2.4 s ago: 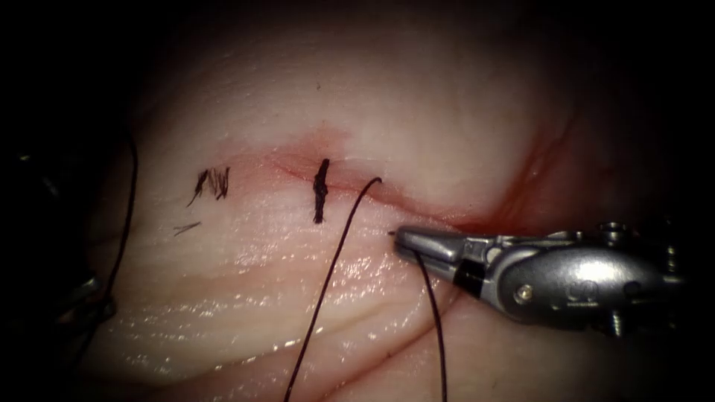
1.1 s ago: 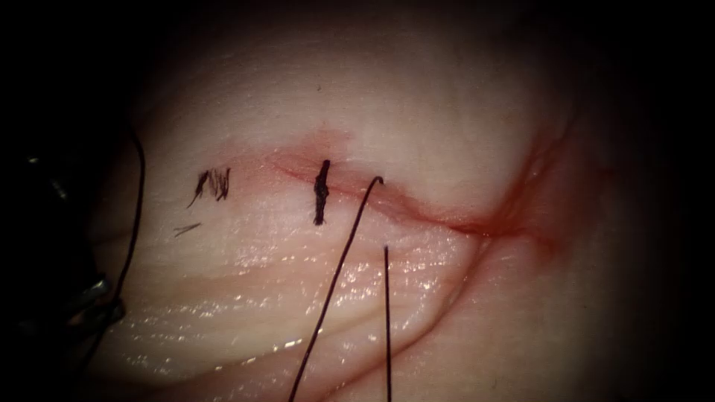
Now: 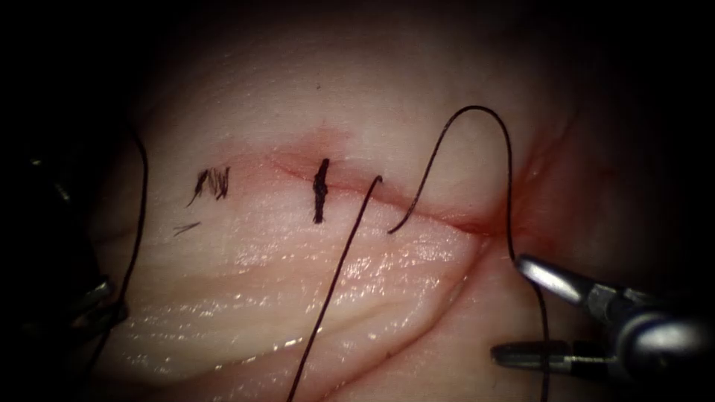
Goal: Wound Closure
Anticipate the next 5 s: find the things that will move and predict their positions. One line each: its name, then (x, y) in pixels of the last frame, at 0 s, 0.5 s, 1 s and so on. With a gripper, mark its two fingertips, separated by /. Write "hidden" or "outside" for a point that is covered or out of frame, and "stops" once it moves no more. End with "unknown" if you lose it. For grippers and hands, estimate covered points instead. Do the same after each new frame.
black suture thread: (360, 219) (361, 218) (362, 220) (361, 218) (357, 224) (344, 254) (373, 242) (391, 231) stops
curved metal suture needle: (68, 207) (69, 207) (69, 207) (69, 207) (70, 206) (71, 206) (71, 205) (71, 205) (73, 208) (86, 216) (86, 216)
left gripper: (107, 286)/(123, 310) (109, 287)/(124, 310) (109, 287)/(124, 309) (108, 287)/(123, 309) (109, 287)/(123, 309) (110, 285)/(125, 308) (111, 285)/(125, 308) (111, 285)/(125, 308) (113, 287)/(127, 309) (126, 295)/(141, 319) (126, 295)/(141, 319)
right gripper: (520, 264)/(493, 354) (611, 290)/(602, 376) (632, 294)/(625, 375) (522, 240)/(507, 309) (498, 276)/(495, 290) outside outside (530, 354)/(527, 363) (545, 194)/(527, 304) (516, 247)/(522, 294) (505, 238)/(507, 320)

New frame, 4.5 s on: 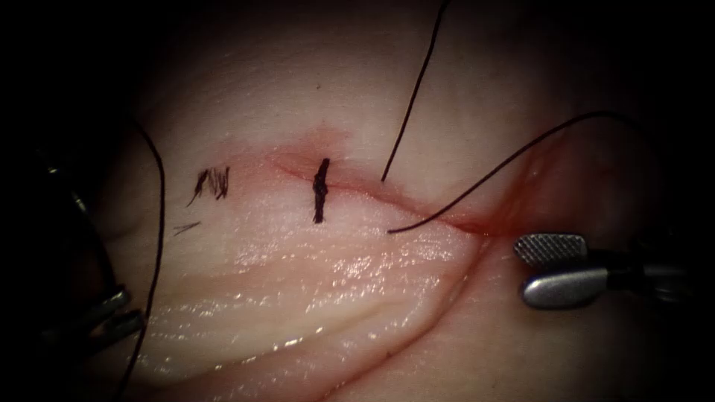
curved metal suture needle: (86, 216) (86, 216) (86, 216) (86, 216) (95, 203) (136, 136) (163, 54) (178, 9) (178, 20) (172, 26) (177, 26)
left gripper: (126, 295)/(141, 319) (126, 295)/(141, 319) (126, 295)/(141, 319) (126, 295)/(141, 319) (137, 281)/(151, 306) (187, 203)/(199, 229) (217, 85)/(230, 109) (234, 25)/(246, 47) (231, 50)/(241, 73) (225, 64)/(233, 88) (230, 64)/(238, 88)
right gripper: (516, 247)/(522, 294) (505, 238)/(507, 320) (431, 200)/(421, 272) (420, 188)/(408, 259) (410, 226)/(409, 239) (418, 275)/(417, 290) outside outside outside (416, 323)/(411, 371) (444, 200)/(433, 293)

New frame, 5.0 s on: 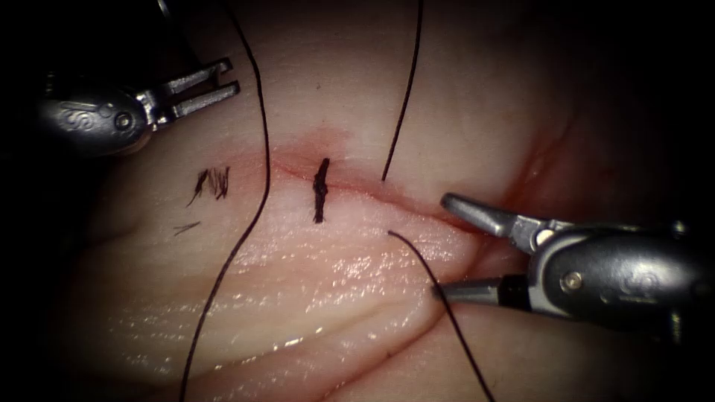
black suture thread: (390, 232) (390, 232) (389, 240) (384, 246) (388, 235) stops
curved metal suture needle: (177, 26) (183, 27) (192, 30) (201, 33) (202, 34) (207, 37) (212, 40) (217, 42) (216, 42) (220, 32) (244, 16)
left gripper: (230, 64)/(238, 88) (239, 66)/(247, 89) (249, 69)/(258, 94) (258, 75)/(266, 99) (260, 77)/(269, 100) (265, 80)/(272, 104) (270, 84)/(277, 108) (275, 88)/(281, 112) (275, 89)/(281, 113) (277, 75)/(283, 98) (302, 39)/(309, 75)
right gripper: (444, 200)/(433, 293) (394, 239)/(393, 255) (399, 308)/(397, 326) outside outside (471, 285)/(465, 372) (454, 208)/(430, 277) (431, 113)/(388, 157) (373, 111)/(363, 124) (365, 107)/(362, 115) (377, 99)/(373, 108)

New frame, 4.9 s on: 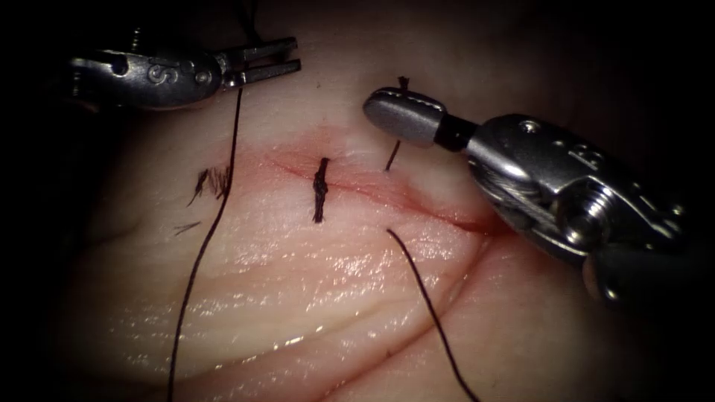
curved metal suture needle: (241, 13) (257, 27) stops
left gripper: (295, 42)/(299, 65) (330, 26)/(350, 118) (288, 97)/(293, 129) (373, 201)/(379, 285) (497, 274)/(494, 396) (579, 311)/(564, 401) (529, 319)/(518, 372) (426, 311)/(422, 335) (438, 307)/(429, 353) (470, 280)/(450, 372) (501, 268)/(471, 385)
right gripper: (368, 98)/(364, 107) (412, 100)/(408, 109) (453, 77)/(424, 130) (525, 63)/(482, 142) (563, 98)/(527, 183) (556, 127)/(527, 210) (514, 163)/(492, 254) (453, 209)/(442, 302) (406, 213)/(400, 252) (392, 177)/(389, 194) (393, 136)/(391, 151)

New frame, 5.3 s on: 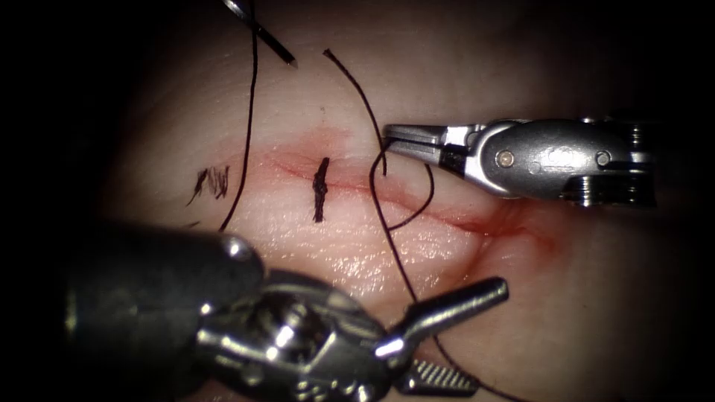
black suture thread: (387, 227) (389, 227) (374, 228) (341, 234) (333, 233) (344, 226) (355, 219) (365, 219) (369, 221) (373, 219) (385, 203)
left gripper: (506, 287)/(477, 385) (508, 324)/(478, 401) (484, 347)/(471, 390) (335, 357)/(334, 375) (256, 336)/(257, 354) (267, 308)/(267, 327) (277, 280)/(277, 299) (354, 244)/(354, 261) (397, 255)/(395, 273) (415, 247)/(412, 267) (361, 99)/(363, 123)
right gripper: (385, 131)/(384, 144) (389, 125)/(388, 137) (391, 130)/(389, 144) (415, 183)/(414, 198) (417, 206)/(416, 221) (395, 188)/(395, 203) (373, 170)/(373, 185) (346, 166)/(346, 188) (326, 126)/(322, 188) (334, 108)/(324, 202) (322, 135)/(320, 233)

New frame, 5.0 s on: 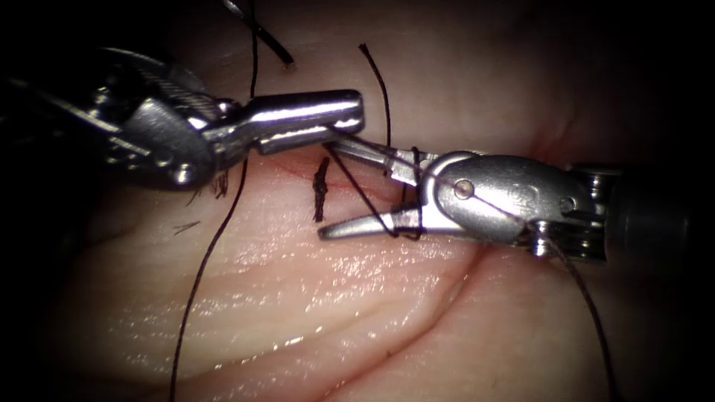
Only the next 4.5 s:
black suture thread: (385, 203) (385, 197) (388, 206) (379, 220) (371, 224) (375, 227) (375, 228) (373, 226) stops
left gripper: (361, 99)/(363, 123) (374, 53)/(376, 72) (385, 74)/(387, 94) (341, 140)/(342, 158) (320, 182)/(319, 199) (341, 209)/(340, 224) (343, 225)/(341, 241) (341, 243)/(338, 259) (338, 262)/(335, 278) (336, 280)/(331, 297)
right gripper: (322, 135)/(320, 233) (307, 176)/(318, 263) (309, 219)/(324, 276) (309, 210)/(328, 275) (313, 184)/(339, 266) (327, 176)/(353, 257) (329, 179)/(354, 260) (330, 179)/(352, 252) (332, 178)/(350, 241) (334, 177)/(348, 229)

